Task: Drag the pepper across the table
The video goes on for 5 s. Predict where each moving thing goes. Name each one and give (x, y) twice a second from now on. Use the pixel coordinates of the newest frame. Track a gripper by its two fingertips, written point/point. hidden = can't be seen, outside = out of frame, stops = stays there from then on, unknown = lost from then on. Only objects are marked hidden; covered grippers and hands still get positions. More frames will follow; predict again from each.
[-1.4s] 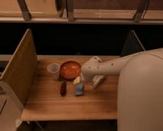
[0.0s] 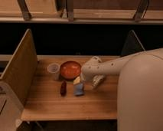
dark red pepper: (63, 88) (63, 88) (63, 88) (63, 88) (63, 88) (63, 88) (63, 88) (63, 88) (63, 89) (62, 89) (57, 90)
robot's right gripper: (75, 84)/(91, 83) (75, 84)/(91, 83) (70, 86)/(86, 84) (65, 88)/(80, 85) (65, 88)/(80, 84) (56, 91)/(71, 84) (54, 93)/(68, 87) (55, 94)/(70, 87) (59, 93)/(66, 90) (61, 92)/(62, 91) (57, 92)/(58, 92)

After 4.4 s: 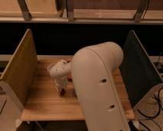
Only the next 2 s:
dark red pepper: (63, 89) (58, 90) (53, 90) (48, 91) (48, 91)
robot's right gripper: (62, 92)/(63, 91) (58, 92)/(59, 92) (52, 93)/(53, 92) (47, 94)/(48, 93) (45, 96)/(50, 91)

